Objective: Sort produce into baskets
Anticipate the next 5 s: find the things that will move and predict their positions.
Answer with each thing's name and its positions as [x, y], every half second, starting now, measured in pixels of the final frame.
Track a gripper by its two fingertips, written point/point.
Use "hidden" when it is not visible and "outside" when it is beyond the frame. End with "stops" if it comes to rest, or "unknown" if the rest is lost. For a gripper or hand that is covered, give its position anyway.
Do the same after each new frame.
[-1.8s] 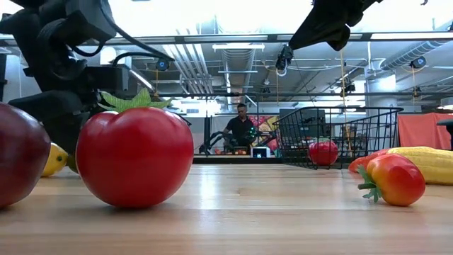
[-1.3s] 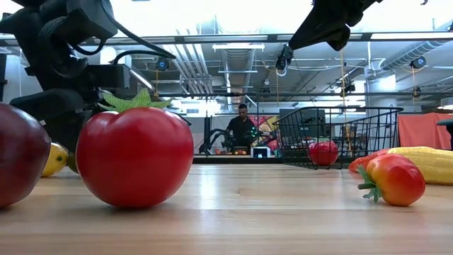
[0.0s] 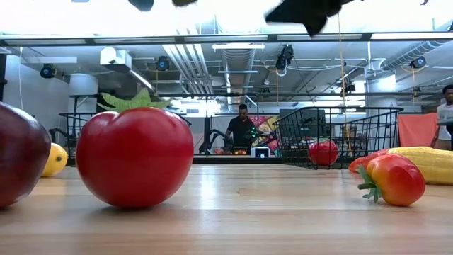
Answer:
green fruit: [184, 0] [189, 0] [193, 0] hidden hidden [198, 0] [253, 33] [301, 79] [324, 107] [336, 126] [336, 133]
robot's left gripper: outside outside outside outside outside outside [191, 9]/outside [190, 12]/outside [190, 15]/outside [189, 20]/outside [189, 24]/[193, 2]
robot's right gripper: [263, 20]/[263, 20] outside outside outside outside outside [251, 37]/[261, 43] [307, 91]/[317, 91] [327, 115]/[337, 113] [334, 130]/[344, 127] [330, 138]/[341, 134]

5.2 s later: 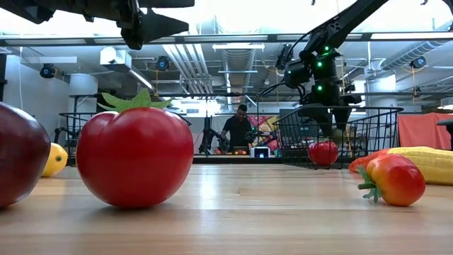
green fruit: [334, 135] [337, 152] stops
orange carrot: [382, 161] [382, 161] [382, 161] [382, 161] [382, 161] [382, 161] [382, 161] [382, 161] [377, 162] [354, 155] [324, 142]
robot's left gripper: [189, 25]/[193, 4] [189, 25]/[193, 4] [188, 28]/[193, 7] [184, 46]/[188, 28] [158, 71]/[157, 69] [156, 66]/[157, 67] [155, 68]/[156, 68] [155, 68]/[156, 69] [156, 67]/[157, 67] [158, 66]/[160, 65] [164, 61]/[165, 59]
robot's right gripper: [330, 138]/[341, 134] [328, 138]/[340, 133] [327, 137]/[339, 133] [324, 119]/[337, 116] [309, 84]/[321, 89] [330, 68]/[340, 79] [374, 110]/[392, 114] [374, 146]/[398, 147] [363, 176]/[386, 176] [349, 168]/[362, 168] [318, 144]/[324, 145]

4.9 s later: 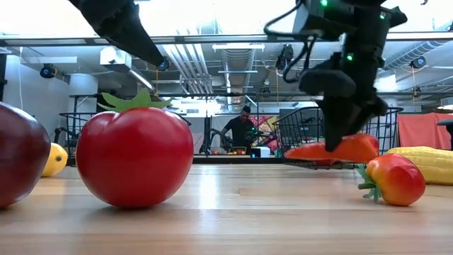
orange carrot: [336, 149] [273, 110] [235, 52] [221, 8] [221, 10] [222, 12] [222, 13] [222, 18] [196, 36] [146, 68] [120, 92]
robot's left gripper: [160, 64]/[162, 62] [184, 41]/[183, 29] [180, 29]/[183, 9] outside outside outside outside outside [200, 2]/[201, 1] [156, 49]/[157, 49] [133, 86]/[134, 87]
robot's right gripper: [329, 151]/[335, 151] [264, 106]/[268, 109] [227, 47]/[232, 52] outside/[213, 6] [212, 1]/[214, 9] [212, 2]/[214, 10] [212, 4]/[214, 11] [213, 8]/[216, 19] [227, 32]/[235, 40] [232, 32]/[242, 40] [232, 33]/[242, 41]

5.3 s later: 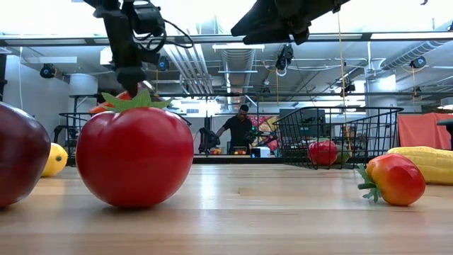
orange carrot: [118, 102] [140, 108] hidden hidden hidden hidden hidden hidden hidden hidden hidden
robot's left gripper: [135, 96]/[135, 97] [167, 98]/[167, 98] [161, 109]/[162, 110] [156, 121]/[156, 122] [157, 133]/[157, 134] [157, 134]/[157, 137] [158, 122]/[160, 126] [166, 70]/[169, 68] [154, 55]/[154, 50] [151, 46]/[148, 38] [154, 50]/[151, 42]
robot's right gripper: [233, 35]/[243, 42] [235, 42]/[245, 48] [238, 48]/[248, 54] [238, 48]/[248, 54] [238, 48]/[248, 54] [238, 48]/[248, 54] [239, 48]/[249, 54] [242, 40]/[251, 52] [287, 62]/[287, 75] [376, 89]/[343, 105] [420, 158]/[368, 160]

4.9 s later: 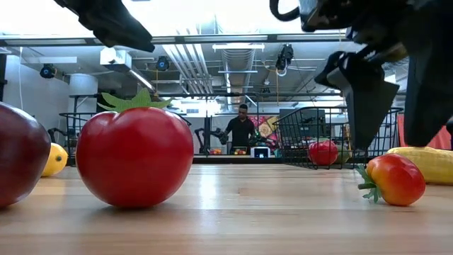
red-orange strawberry: [394, 180] [394, 180] [388, 174] [339, 124] [291, 75] [298, 89] [312, 121] [312, 143] [312, 158] stops
robot's left gripper: [153, 49]/[151, 41] [155, 54]/[153, 47] [156, 56]/[153, 48] [160, 50]/[157, 41] [162, 30]/[160, 18] [163, 30]/[161, 18] [163, 31]/[161, 19] [163, 31]/[161, 20] [160, 35]/[158, 24] [120, 55]/[115, 47] [91, 78]/[82, 76]
robot's right gripper: [410, 146]/[362, 149] [410, 174]/[365, 172] [401, 193]/[368, 188] [340, 133]/[327, 135] [267, 55]/[269, 61] [301, 94]/[307, 95] [310, 130]/[316, 129] [308, 137]/[315, 136] [307, 134]/[315, 132] [295, 89]/[302, 91] [283, 49]/[288, 55]

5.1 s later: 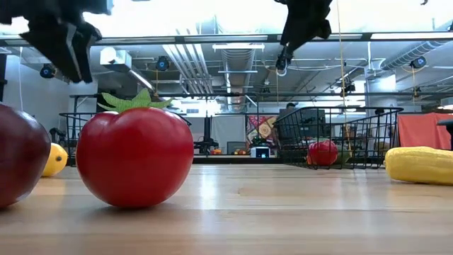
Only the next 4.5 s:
yellow lemon: [50, 159] [47, 159] [45, 158] [48, 158] [55, 158] [61, 157] [57, 158] stops
robot's left gripper: [88, 83]/[78, 84] [79, 113]/[56, 123] [55, 143]/[24, 155] [55, 143]/[24, 154] [53, 131]/[25, 140] [66, 120]/[56, 124] [72, 127]/[51, 133] [66, 136]/[49, 143] [66, 117]/[87, 119] [47, 129]/[66, 138]

